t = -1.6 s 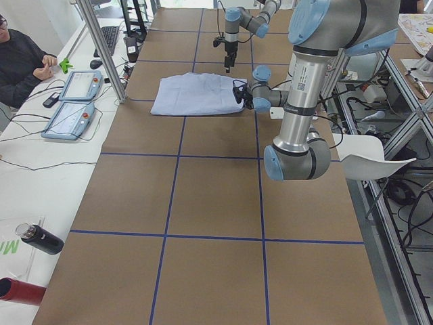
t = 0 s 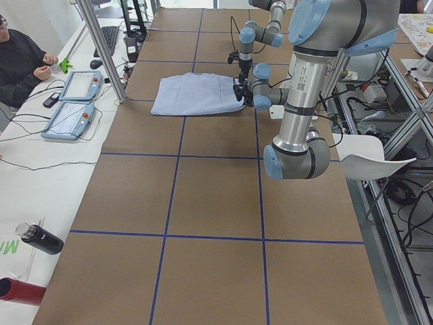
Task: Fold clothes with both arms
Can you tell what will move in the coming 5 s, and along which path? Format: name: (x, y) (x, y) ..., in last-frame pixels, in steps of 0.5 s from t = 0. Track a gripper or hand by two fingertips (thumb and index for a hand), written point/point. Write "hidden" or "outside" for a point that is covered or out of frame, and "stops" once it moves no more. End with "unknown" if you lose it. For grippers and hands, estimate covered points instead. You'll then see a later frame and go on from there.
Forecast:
light blue shirt: (199, 95) (199, 95) (199, 95) (199, 95) (199, 95) (199, 95) (199, 95) (203, 95) (211, 95) (214, 94) (219, 95)
robot's left gripper: (245, 104)/(245, 104) (245, 104)/(245, 103) (245, 104)/(245, 103) (245, 104)/(245, 103) (245, 104)/(245, 103) (244, 104)/(244, 103) (244, 103)/(244, 102) (247, 99)/(247, 99) (259, 100)/(258, 100) (262, 97)/(262, 97) (257, 92)/(257, 91)
robot's right gripper: (242, 86)/(247, 78) (242, 88)/(246, 79) (242, 88)/(246, 79) (243, 88)/(247, 79) (243, 87)/(246, 81) (243, 84)/(243, 84) (241, 83)/(241, 82) (243, 81)/(243, 81) (256, 81)/(257, 81) (258, 80)/(258, 80) (248, 71)/(248, 71)

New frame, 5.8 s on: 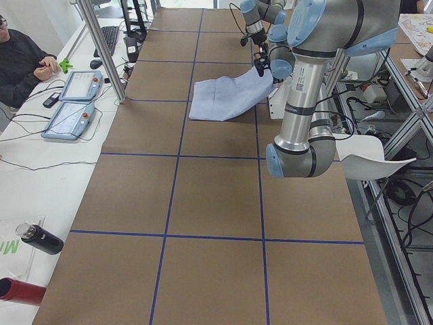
light blue shirt: (229, 95) (228, 97) (227, 99) (224, 100) (220, 99) (215, 98) (212, 96) stops
robot's left gripper: (274, 83)/(274, 83) (275, 81)/(275, 80) (255, 80)/(255, 80) (235, 86)/(234, 86) (219, 92)/(219, 92) (209, 98)/(209, 98) (203, 104)/(203, 104) (199, 109)/(199, 109) (198, 109)/(198, 109) (196, 110)/(194, 105) (192, 108)/(189, 95)
robot's right gripper: (269, 64)/(269, 64) (269, 63)/(269, 63) (252, 62)/(252, 61) (230, 64)/(230, 64) (216, 70)/(216, 70) (207, 74)/(207, 74) (201, 80)/(201, 79) (199, 80)/(199, 80) (198, 81)/(198, 80) (195, 81)/(199, 78) (196, 75)/(204, 70)

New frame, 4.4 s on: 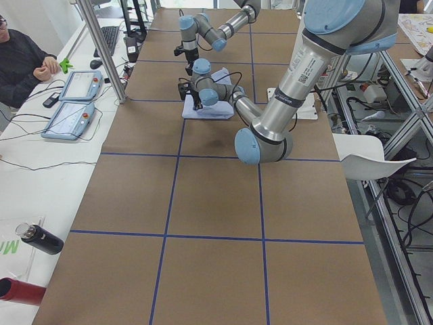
robot's left gripper: (197, 109)/(196, 108) (192, 109)/(189, 97) (193, 106)/(190, 92) (192, 110)/(189, 96) (192, 113)/(189, 99) (191, 113)/(188, 99) (190, 113)/(186, 99) (182, 120)/(184, 105) (160, 141)/(164, 126) (136, 164)/(146, 147) (137, 186)/(148, 166)
robot's right gripper: (196, 81)/(199, 79) (194, 77)/(201, 71) (212, 82)/(218, 76) (211, 89)/(215, 82) (201, 95)/(204, 87) (187, 98)/(189, 89) (181, 94)/(184, 85) (181, 73)/(182, 65) (179, 46)/(180, 39) (186, 28)/(185, 21) (193, 18)/(192, 12)

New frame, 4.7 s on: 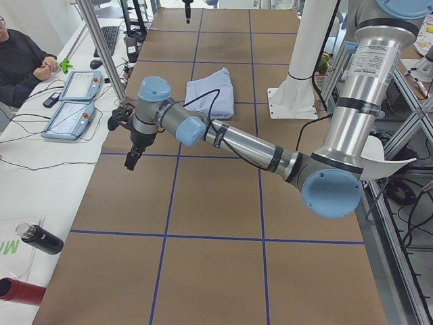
human hand on the left: (47, 66)/(51, 71) (47, 65)/(51, 70) (47, 64)/(51, 69) (44, 62)/(49, 68) (39, 58)/(45, 64) (33, 55)/(41, 61) (34, 55)/(42, 62) (38, 58)/(45, 65) (43, 61)/(49, 68) stops
robot's left gripper: (131, 169)/(142, 152) (144, 194)/(153, 173) (154, 216)/(163, 194) (160, 237)/(172, 215) (178, 234)/(186, 210) (183, 233)/(188, 209) (184, 241)/(189, 217) (183, 235)/(186, 212) stops
robot's right gripper: (188, 24)/(187, 17) (195, 17)/(195, 11) (204, 15)/(205, 8) (210, 16)/(211, 9) (217, 12)/(219, 8) (219, 10)/(221, 6) (220, 11)/(222, 6) (221, 11)/(222, 6) (220, 9)/(221, 3) (217, 1)/outside (218, 1)/outside

